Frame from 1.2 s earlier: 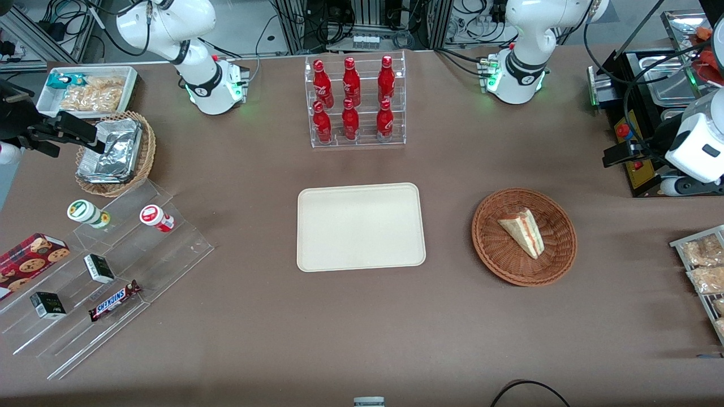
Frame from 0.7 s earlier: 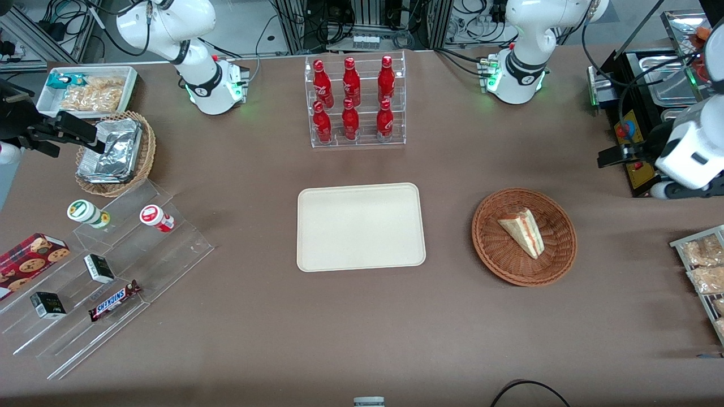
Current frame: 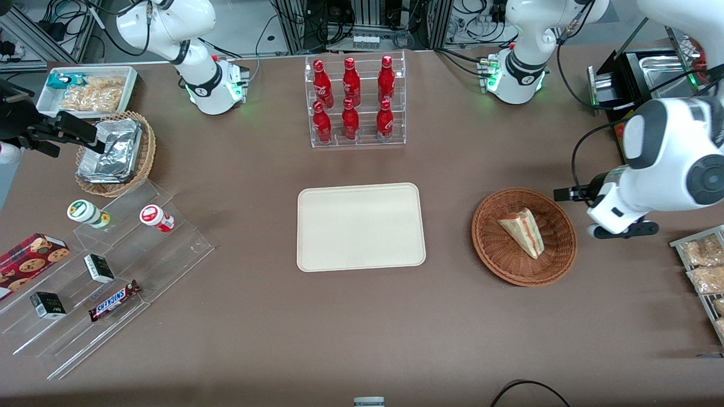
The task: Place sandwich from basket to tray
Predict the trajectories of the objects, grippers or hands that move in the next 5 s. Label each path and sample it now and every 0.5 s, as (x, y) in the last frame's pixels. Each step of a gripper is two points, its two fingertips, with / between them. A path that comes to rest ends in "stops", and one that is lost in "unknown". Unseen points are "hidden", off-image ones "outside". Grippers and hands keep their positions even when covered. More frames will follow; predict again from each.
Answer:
triangular sandwich: (523, 232) (523, 232) (523, 232) (523, 232) (523, 232) (523, 233) (516, 228) (457, 228) (398, 228) (368, 227) (364, 230)
gripper: (558, 195)/(594, 192) (547, 204)/(581, 200) (526, 219)/(556, 205) (521, 232)/(540, 210) (515, 233)/(534, 212) (519, 229)/(526, 221) (515, 220)/(520, 217) (444, 221)/(449, 220) (388, 216)/(393, 215) (367, 215)/(371, 213) (361, 219)/(366, 217)

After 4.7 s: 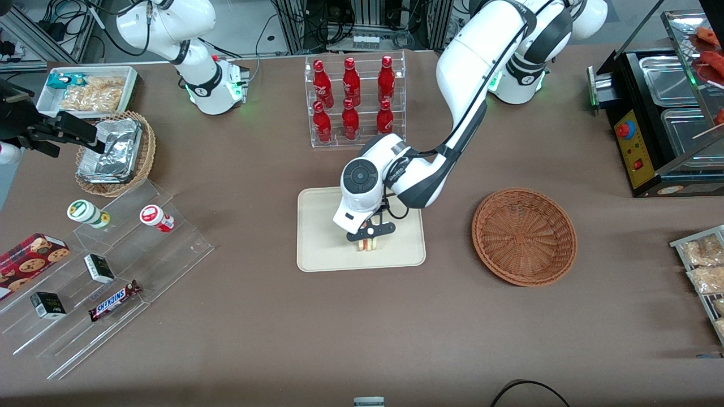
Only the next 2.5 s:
gripper: (364, 216)/(369, 215) (358, 220)/(367, 218) (341, 222)/(371, 215) (367, 218)/(401, 209) (434, 224)/(468, 213) (477, 223)/(513, 210)

